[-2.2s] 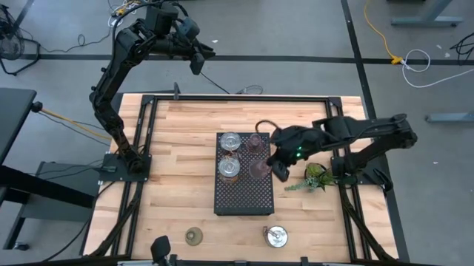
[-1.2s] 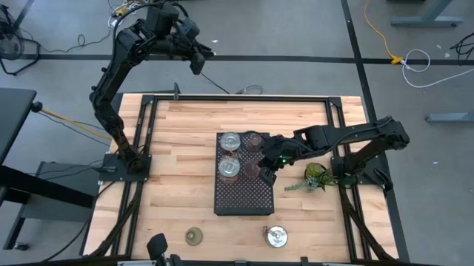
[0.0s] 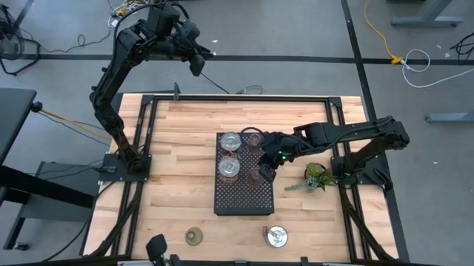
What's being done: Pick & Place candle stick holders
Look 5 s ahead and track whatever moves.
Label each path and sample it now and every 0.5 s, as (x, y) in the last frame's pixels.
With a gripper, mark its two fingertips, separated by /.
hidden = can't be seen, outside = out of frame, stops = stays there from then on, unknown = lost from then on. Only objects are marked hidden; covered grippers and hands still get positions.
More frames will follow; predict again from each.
green glass candle holder: (194, 236) (194, 236) (194, 236) (194, 236) (194, 237) (193, 237) hidden hidden (214, 205) (237, 199) (248, 198)
robot's left gripper: (210, 53)/(213, 56) (197, 108)/(198, 109) (177, 186)/(177, 187) (182, 220)/(185, 226) (187, 228)/(191, 234) (185, 234)/(189, 239) (186, 231)/(187, 233) (181, 214)/(182, 216) (204, 199)/(204, 200) (229, 193)/(230, 194) (242, 195)/(242, 196)
robot's right gripper: (258, 164)/(260, 160) (274, 155)/(276, 151) (284, 143)/(286, 140) stops

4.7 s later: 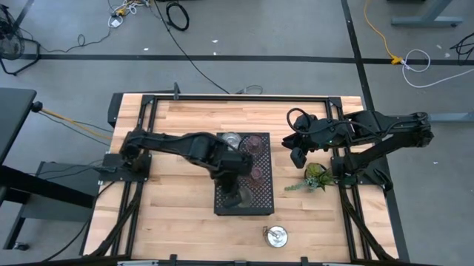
pink glass candle holder: (256, 176) (256, 176) (258, 168) (258, 167) (258, 166) (258, 166) (258, 166) (258, 166) (258, 166) hidden (258, 166)
green glass candle holder: (243, 197) (253, 199) (254, 183) (256, 188) (257, 192) (252, 197) (247, 198) (246, 198) (245, 198) (251, 195) (256, 192)
robot's left gripper: (235, 192)/(235, 193) (245, 193)/(245, 195) (247, 178)/(248, 180) (245, 187)/(246, 189) (250, 187)/(251, 190) (250, 187)/(251, 192) (251, 187)/(253, 192) (240, 190)/(241, 194) (235, 197)/(235, 201) (243, 197)/(243, 201) (248, 194)/(249, 198)
robot's right gripper: (281, 144)/(283, 140) (281, 144)/(283, 140) (282, 144)/(284, 141) (283, 144)/(284, 141) (283, 144)/(285, 141) (283, 145)/(285, 141) (283, 145)/(285, 141) (284, 145)/(286, 141) (285, 145)/(287, 142) (287, 147)/(288, 144) (289, 150)/(291, 147)

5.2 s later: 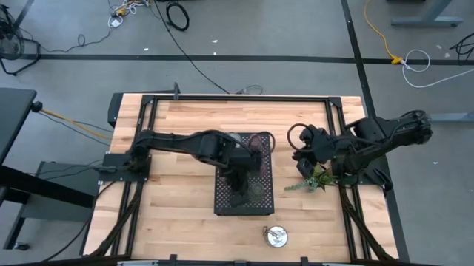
clear glass holder with silver top: (276, 236) (276, 236) (276, 236) (276, 236) (277, 236) (277, 236) (276, 237) (275, 238) (272, 237) (264, 233) (256, 230)
robot's left gripper: (245, 190)/(246, 194) (223, 163)/(224, 167) (208, 171)/(208, 176) stops
robot's right gripper: (292, 158)/(294, 155) (286, 217)/(287, 216) (280, 238)/(280, 238) (286, 235)/(287, 234) (284, 237)/(287, 234) (285, 231)/(287, 229) (284, 232)/(287, 229) (283, 231)/(286, 229) (281, 233)/(283, 231) (283, 231)/(283, 231) (277, 224)/(277, 224)

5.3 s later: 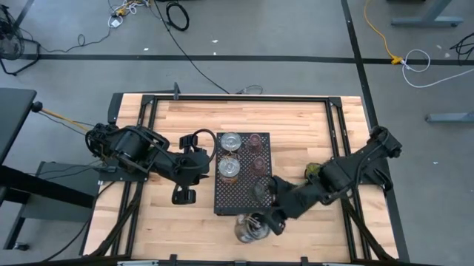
clear glass holder with silver top: (251, 228) (239, 212) (230, 199) (231, 195) (232, 193) stops
robot's left gripper: (208, 171)/(208, 176) (208, 171)/(208, 176) (208, 171)/(208, 176) (208, 170)/(208, 175) (208, 170)/(208, 175) (208, 170)/(208, 175) (208, 170)/(208, 175) (208, 151)/(208, 156) (190, 125)/(190, 130) (153, 106)/(154, 111) (158, 129)/(158, 132)
robot's right gripper: (264, 217)/(264, 217) (242, 200)/(242, 200) (241, 188)/(241, 188) (241, 182)/(241, 182) (240, 184)/(240, 184) (238, 182)/(239, 180) (233, 179)/(235, 176) (255, 145)/(255, 144) (292, 128)/(292, 128) (308, 124)/(308, 124) (309, 138)/(309, 138)

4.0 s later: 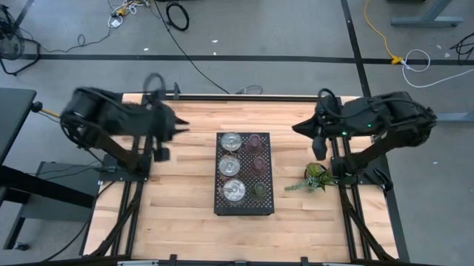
robot's left gripper: (190, 125)/(190, 130) (153, 106)/(154, 111) (158, 129)/(158, 132) (179, 148)/(180, 151) (183, 153)/(184, 155) (180, 141)/(181, 144) (180, 144)/(182, 146) (187, 145)/(189, 148) stops
robot's right gripper: (292, 128)/(292, 128) (308, 124)/(308, 124) (309, 138)/(309, 138) (308, 143)/(308, 143) (298, 159)/(298, 158) (296, 163)/(296, 163) (300, 152)/(300, 152) (305, 142)/(305, 142) (307, 141)/(307, 140) (295, 161)/(295, 161) (293, 176)/(293, 176)

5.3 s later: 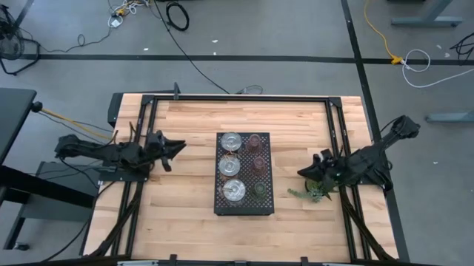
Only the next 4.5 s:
robot's right gripper: (298, 173)/(298, 173) (304, 163)/(304, 163) (303, 164)/(303, 164) (302, 159)/(302, 159) (299, 158)/(299, 157) (297, 154)/(297, 154) stops

